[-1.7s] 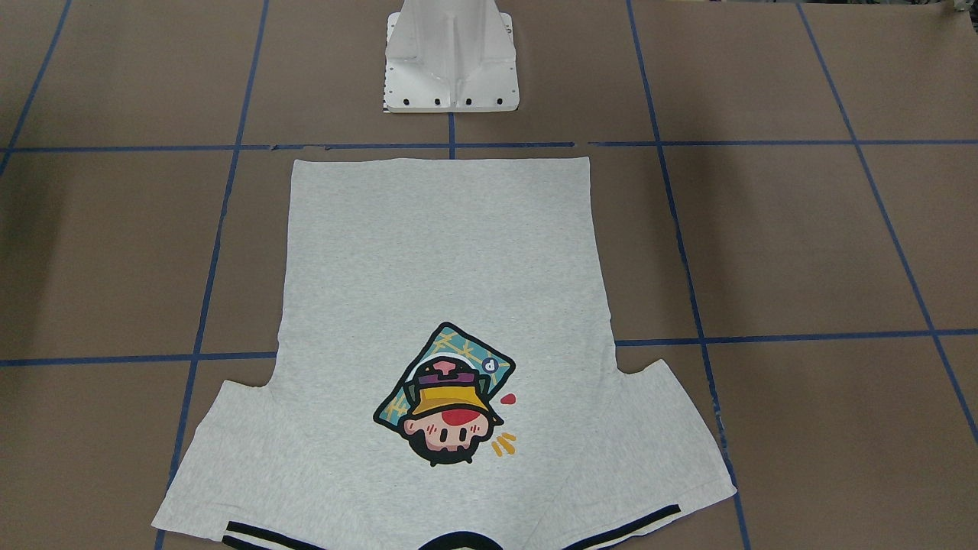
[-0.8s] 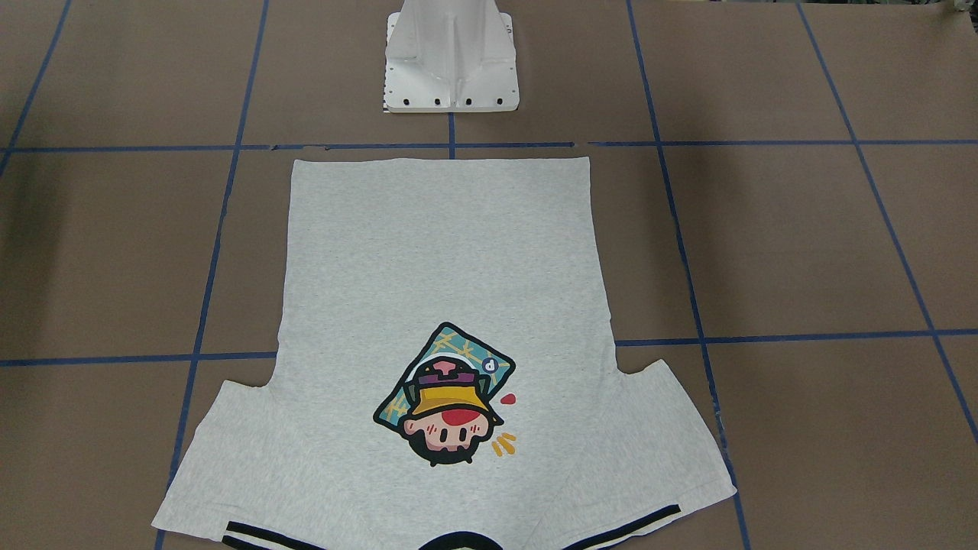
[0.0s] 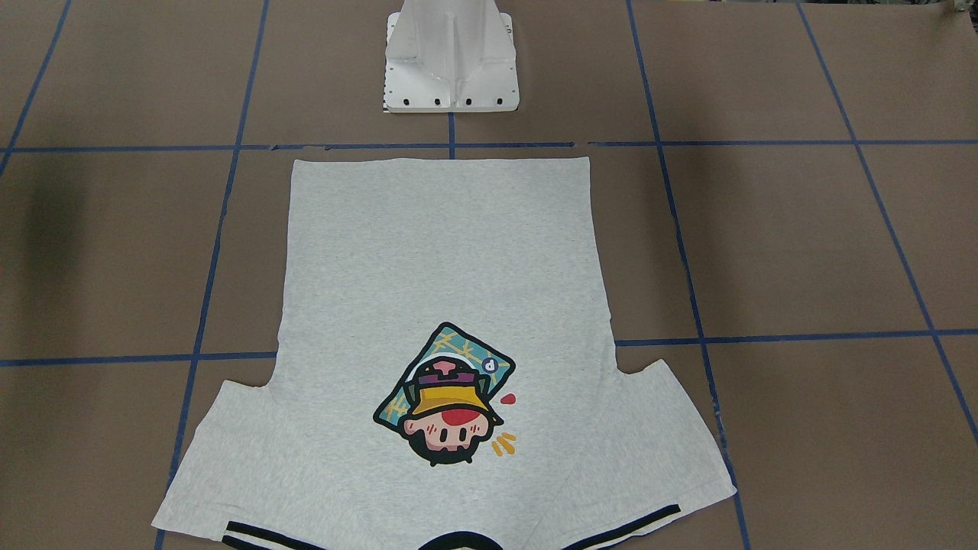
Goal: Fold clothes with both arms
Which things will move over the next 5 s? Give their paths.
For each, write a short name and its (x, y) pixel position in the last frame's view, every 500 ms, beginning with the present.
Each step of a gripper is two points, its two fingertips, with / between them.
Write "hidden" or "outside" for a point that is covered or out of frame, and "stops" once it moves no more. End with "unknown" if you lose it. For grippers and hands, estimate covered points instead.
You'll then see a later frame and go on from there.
robot's right gripper: outside (10, 376)/outside (97, 442)/(30, 448) (140, 500)/(71, 499) (168, 512)/(110, 501) (172, 526)/(123, 513) (177, 534)/(135, 517) (172, 531)/(144, 519) (162, 528)/(162, 528) (230, 509)/(230, 509) (319, 501)/(319, 501)

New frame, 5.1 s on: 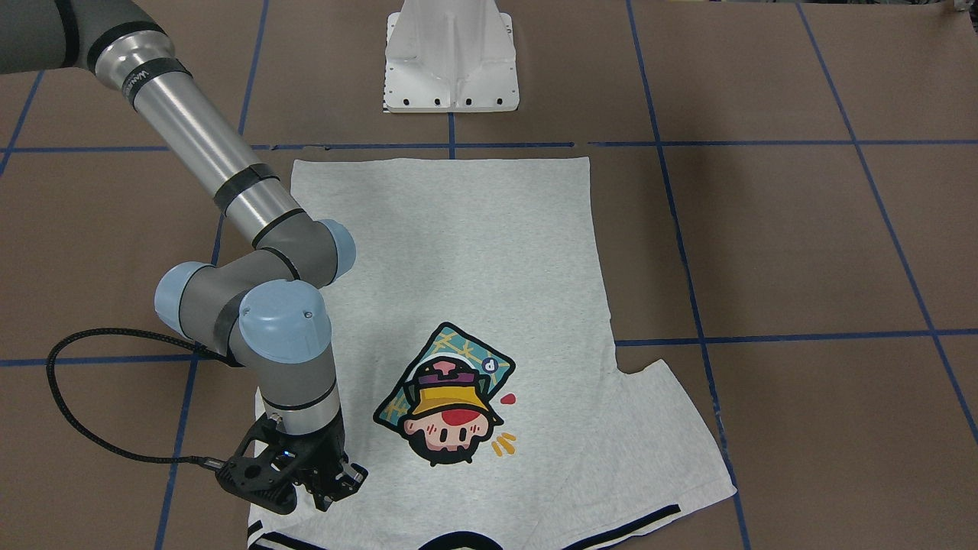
robot's left gripper: outside outside outside outside outside/(914, 322) (881, 408)/(826, 401) (797, 459)/(744, 462) (750, 467)/(709, 471) (731, 468)/(700, 471) (710, 475)/(708, 475) (643, 466)/(641, 466)
robot's right gripper: (324, 505)/(324, 505) (333, 519)/(333, 519) (349, 515)/(341, 512) (364, 509)/(313, 492) (261, 450)/(206, 436) (165, 406)/(118, 397) (131, 374)/(89, 370) (125, 373)/(83, 369) stops

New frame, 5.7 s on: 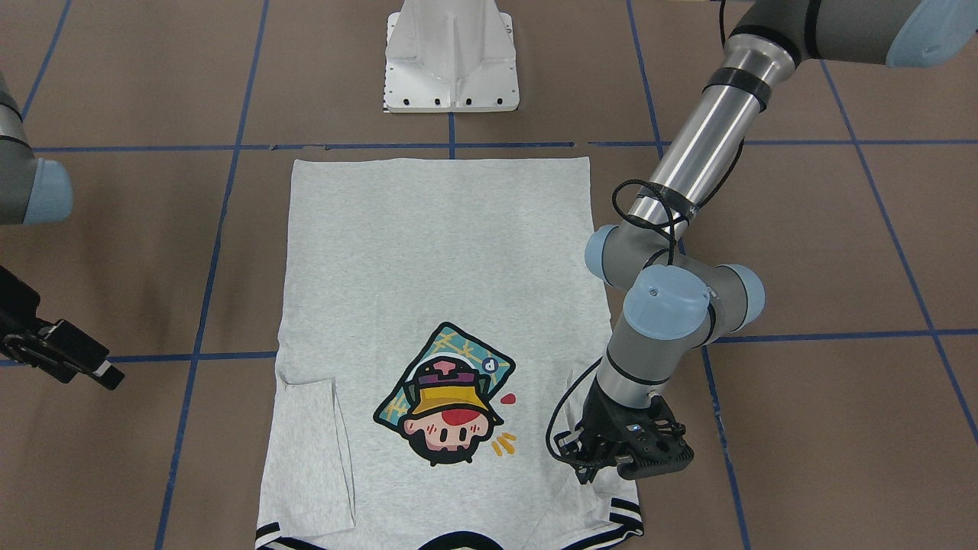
robot's left gripper: (583, 479)/(582, 479) (578, 490)/(565, 493) (587, 451)/(539, 453) (618, 315)/(573, 301) (637, 243)/(591, 224) (640, 236)/(594, 217) (645, 238)/(599, 221) (648, 241)/(603, 226) (649, 242)/(603, 226) (650, 242)/(605, 227) (620, 227)/(578, 218)
robot's right gripper: (117, 384)/(75, 378) (117, 386)/(74, 379) (151, 381)/(110, 372) (209, 296)/(171, 285) (250, 196)/(219, 181) (287, 159)/(261, 141) (306, 166)/(284, 146) (312, 170)/(290, 150) (316, 172)/(296, 154) (303, 170)/(297, 164) (299, 159)/(299, 159)

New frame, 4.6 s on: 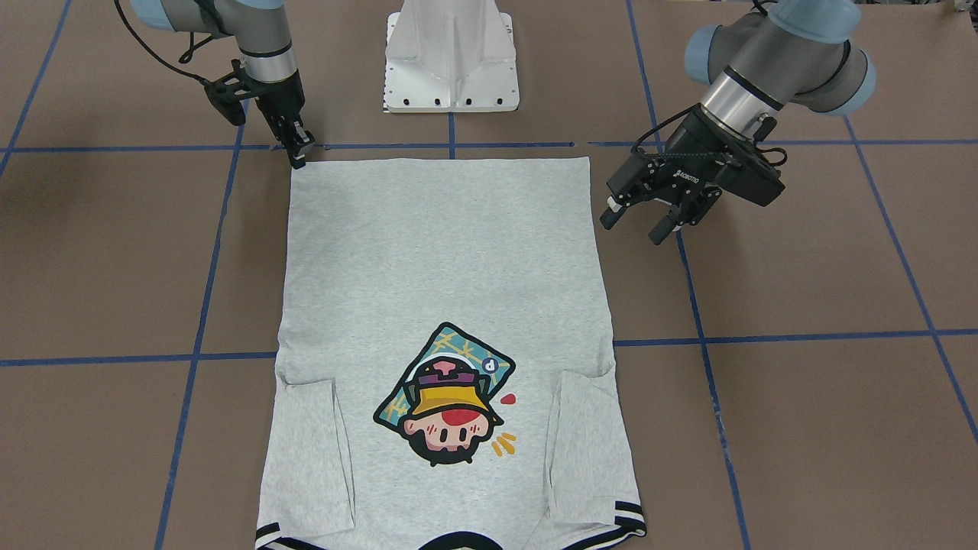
grey cartoon-print T-shirt: (446, 368) (447, 368) (447, 368) (448, 368) (448, 368) (449, 368) (450, 365) (452, 350) (453, 337) stops
robot's left gripper: (650, 242)/(605, 227) (610, 221)/(568, 214) (590, 179)/(552, 183) (597, 163)/(562, 173) (592, 160)/(563, 169) (580, 162)/(571, 164) (574, 148)/(574, 148) (564, 104)/(564, 104) (561, 57)/(561, 57) (566, 109)/(566, 109) (606, 239)/(605, 239)
robot's right gripper: (301, 169)/(298, 166) (300, 157)/(300, 156) (319, 149)/(319, 149) (323, 149)/(322, 149) (324, 149)/(323, 148) (326, 148)/(326, 148) (326, 148)/(326, 148) (328, 121)/(328, 120) (326, 80)/(325, 79) (322, 143)/(321, 142) (278, 246)/(277, 246)

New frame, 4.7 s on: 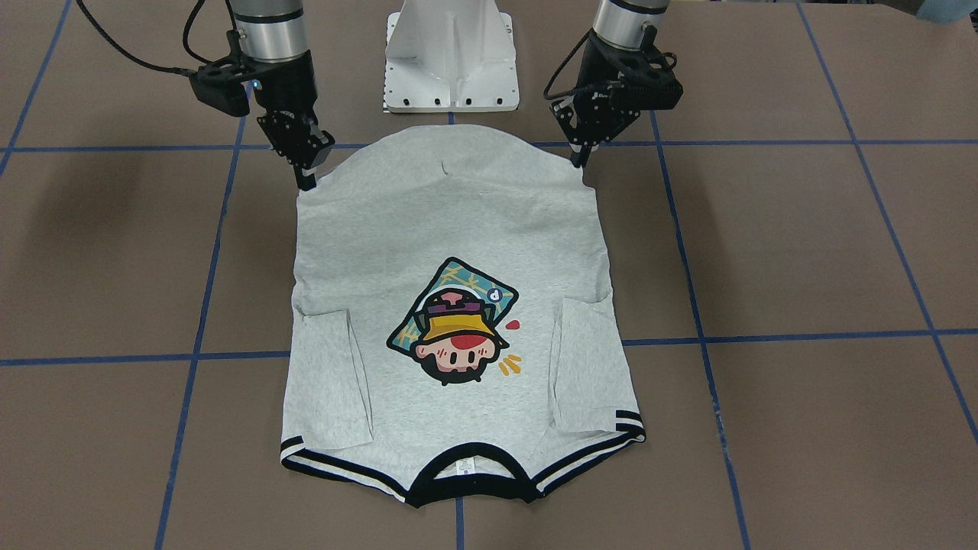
grey cartoon-print T-shirt: (455, 319) (458, 338) (460, 357) (461, 372) (460, 373) (458, 374) (458, 374) (458, 374) (455, 366) (439, 330) (424, 294)
robot's left gripper: (576, 163)/(576, 163) (632, 289)/(632, 289) (651, 370)/(651, 370) (650, 414)/(648, 414) (665, 424)/(648, 426) (672, 424)/(649, 426) (665, 413)/(643, 415) (665, 413)/(642, 414) (665, 412)/(643, 414) (665, 412)/(642, 414) (658, 404)/(637, 405)
robot's right gripper: (310, 186)/(309, 186) (264, 296)/(263, 295) (274, 413)/(273, 413) (270, 450)/(269, 449) (260, 473)/(249, 464) (287, 429)/(253, 403) (311, 321)/(283, 298) (309, 294)/(283, 272) (309, 292)/(285, 273) (303, 287)/(295, 280) (309, 239)/(308, 239)

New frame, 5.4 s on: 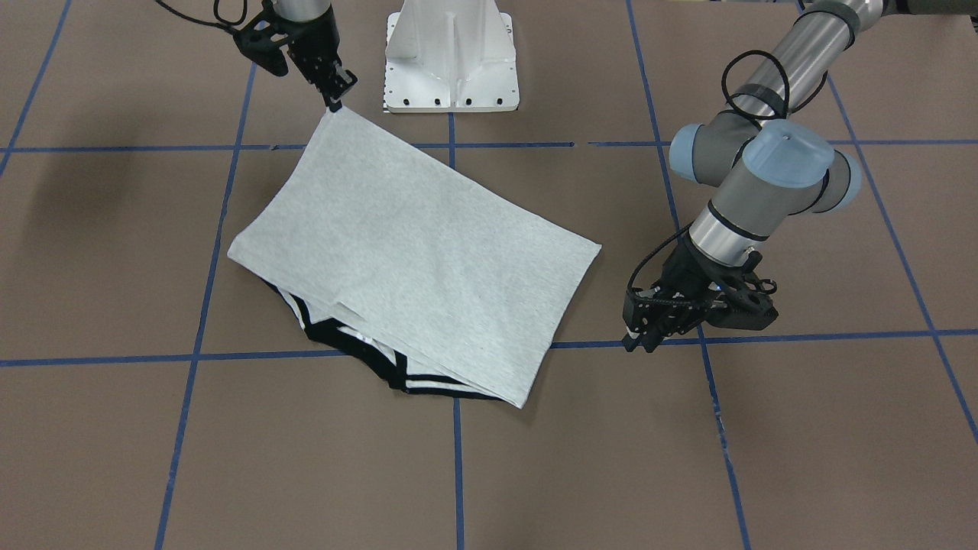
grey cartoon-print T-shirt: (411, 266) (395, 197) (393, 189) (393, 189) (393, 189) (393, 189) (396, 193) (403, 200) (414, 214) (437, 252) (461, 289)
robot's left gripper: (645, 353)/(626, 352) (628, 267)/(586, 262) (585, 190)/(547, 198) (559, 172)/(526, 183) (563, 183)/(536, 193) (564, 190)/(542, 199) (556, 201)/(555, 202) (558, 211)/(558, 211) (570, 235)/(570, 235) (605, 304)/(604, 304) (613, 414)/(612, 414)
robot's right gripper: (335, 114)/(334, 113) (339, 37)/(337, 36) (340, 81)/(311, 62) (323, 180)/(286, 153) (319, 223)/(283, 195) (317, 230)/(282, 201) (316, 236)/(282, 206) (302, 251)/(271, 222) (290, 250)/(258, 219) (309, 258)/(275, 228) (323, 265)/(288, 239)

